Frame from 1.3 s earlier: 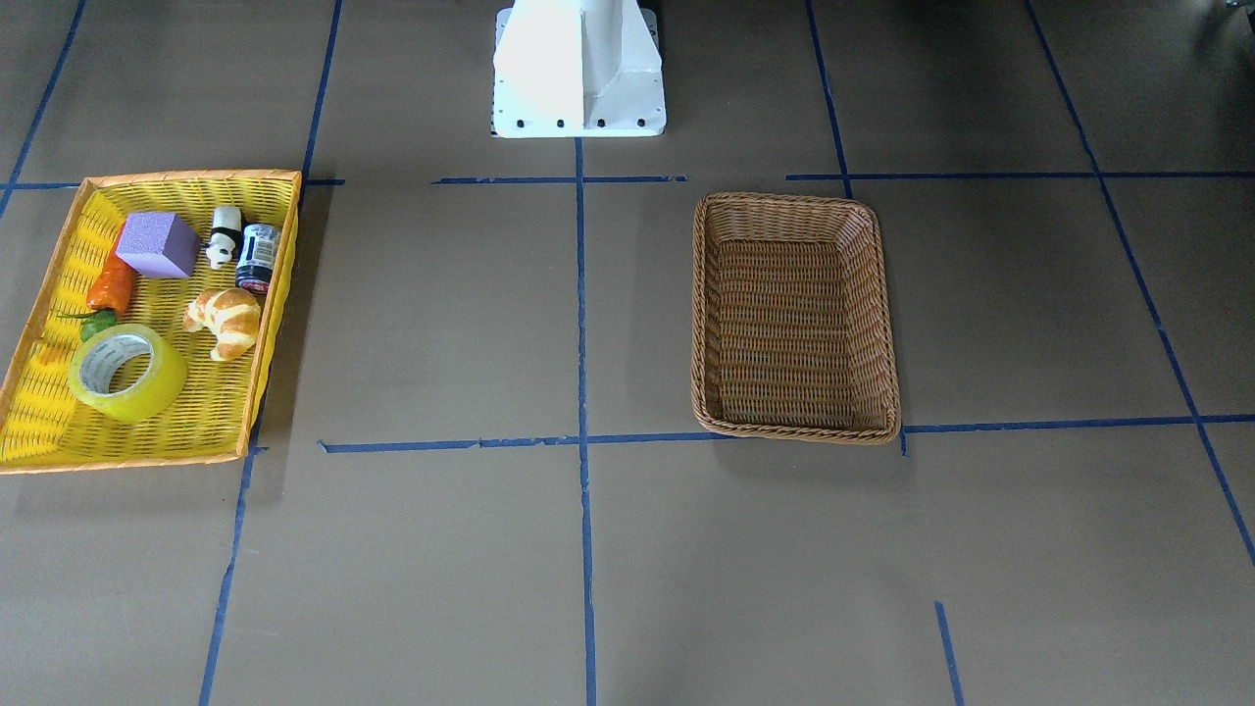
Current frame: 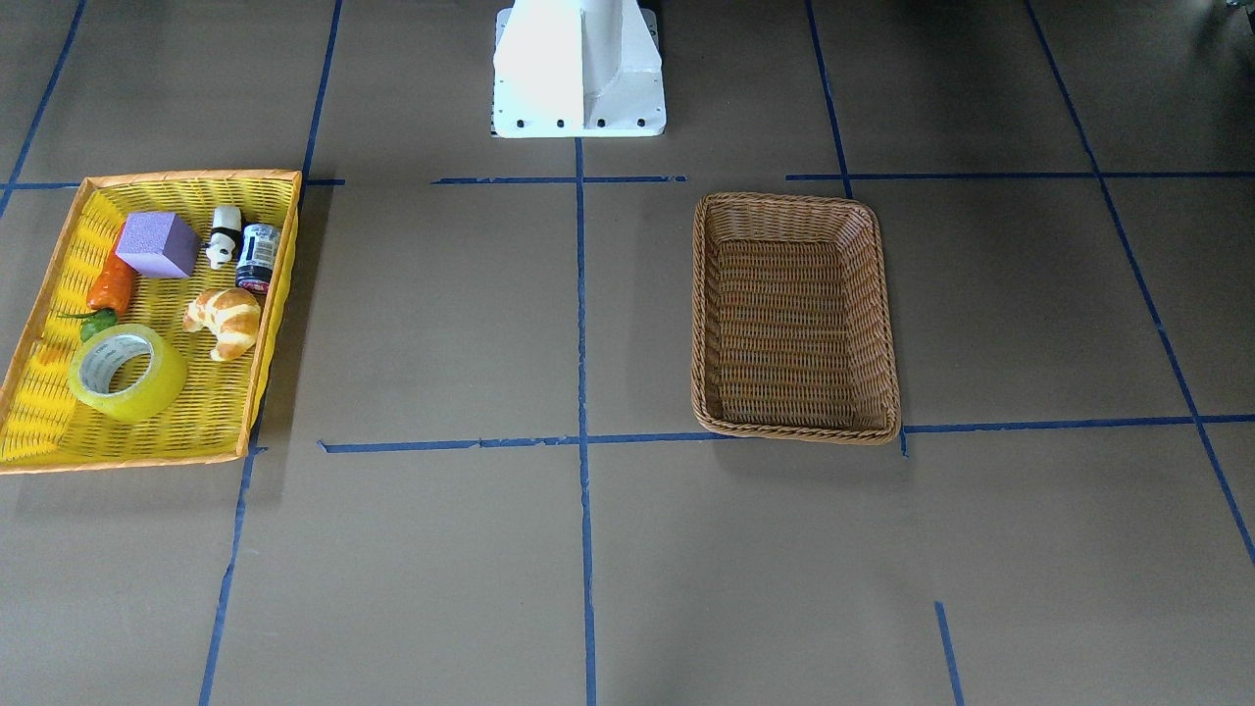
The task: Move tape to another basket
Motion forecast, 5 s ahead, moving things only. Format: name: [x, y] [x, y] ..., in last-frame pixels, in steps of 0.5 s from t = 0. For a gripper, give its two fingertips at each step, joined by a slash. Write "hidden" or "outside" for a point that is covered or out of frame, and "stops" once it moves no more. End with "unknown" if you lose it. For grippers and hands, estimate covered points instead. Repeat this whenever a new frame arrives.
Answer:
yellow tape roll: [128, 373] [128, 373] [128, 373] [128, 373] [128, 373] [128, 373] [128, 373] [128, 373] [127, 367] [138, 348] [202, 281]
robot's left gripper: outside outside outside outside outside outside outside outside outside outside outside/[1242, 209]
robot's right gripper: outside outside outside outside [62, 320]/outside [107, 357]/[30, 372] [111, 365]/[46, 377] [121, 365]/[65, 375] [106, 368]/[89, 371] [104, 355]/[88, 359] [194, 265]/[181, 268]

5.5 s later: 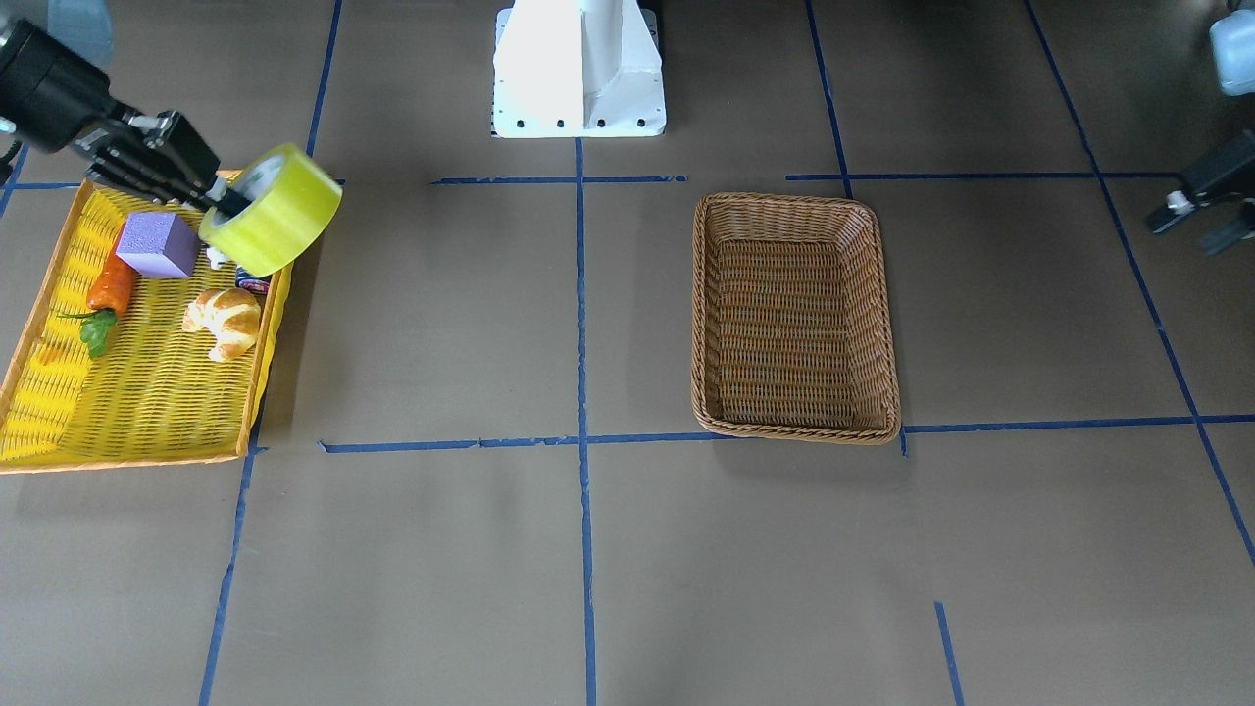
yellow tape roll: [271, 210] [400, 91] [472, 18] hidden hidden hidden hidden hidden hidden hidden [642, 9]
robot's left gripper: [1088, 251]/[1041, 227] [927, 226]/[885, 189] [733, 116]/[710, 50] outside outside outside outside outside outside outside outside
robot's right gripper: [303, 171]/[294, 176] [402, 103]/[396, 111] [484, 22]/[481, 33] outside outside outside outside outside outside outside outside/[451, 52]

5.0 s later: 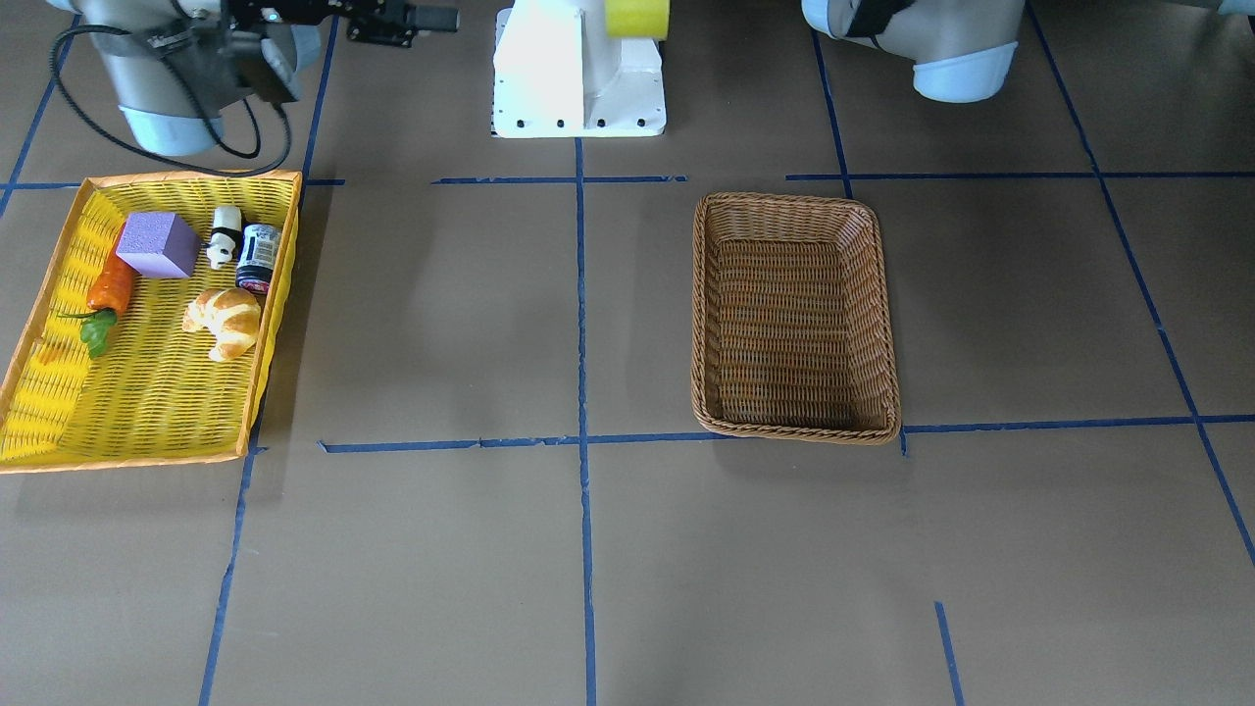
yellow tape roll: [637, 0] [712, 137] [776, 203] [826, 253] [805, 280] [794, 291] [786, 298] stops
robot's left gripper: outside [716, 137]/[716, 137] [801, 239]/[800, 239] [789, 255]/[789, 255] [772, 284]/[771, 284] [761, 301]/[761, 301] [755, 305]/[754, 305] [764, 308]/[744, 314] [833, 289]/[761, 296] [1027, 277]/[939, 273] outside/[1183, 268]
robot's right gripper: outside/[456, 42] [386, 147]/[378, 191] [370, 225]/[350, 254] [360, 250]/[339, 274] [355, 267]/[335, 288] [355, 270]/[335, 291] [358, 277]/[337, 296] [364, 276]/[343, 295] [313, 317]/[287, 326] [150, 355]/[100, 361] outside

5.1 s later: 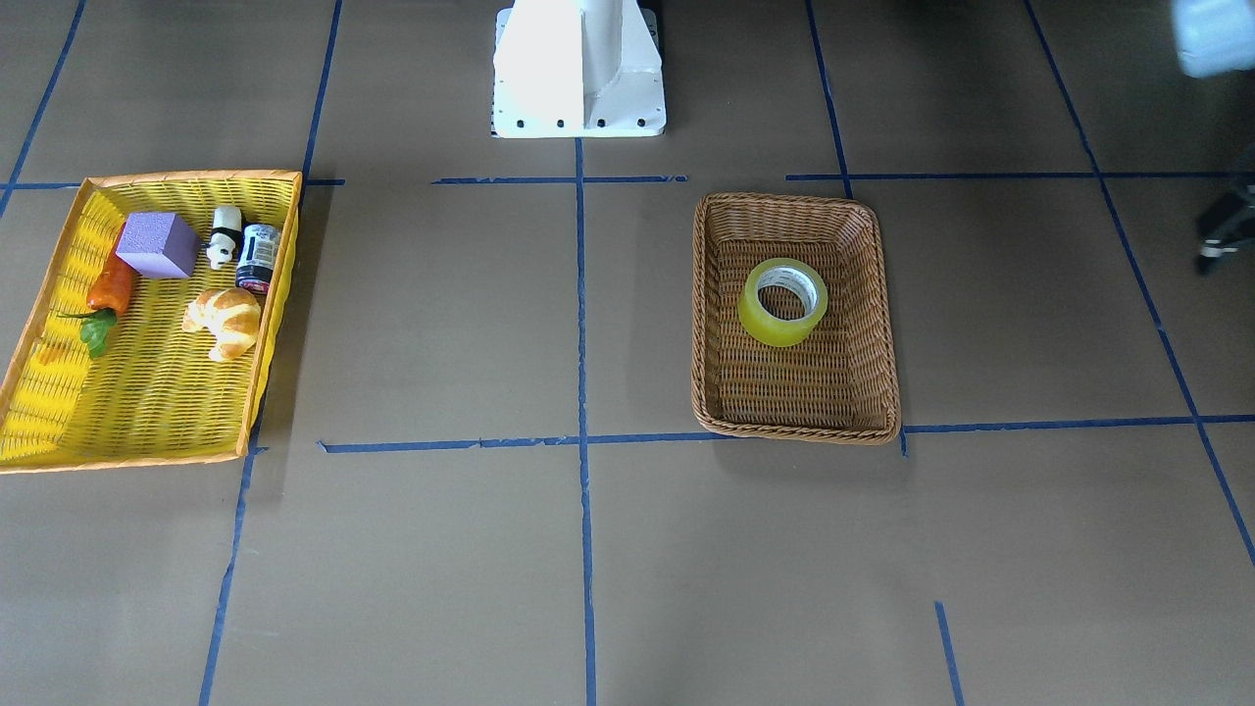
robot's left gripper: outside/[1230, 266] outside outside outside outside outside outside outside outside stops

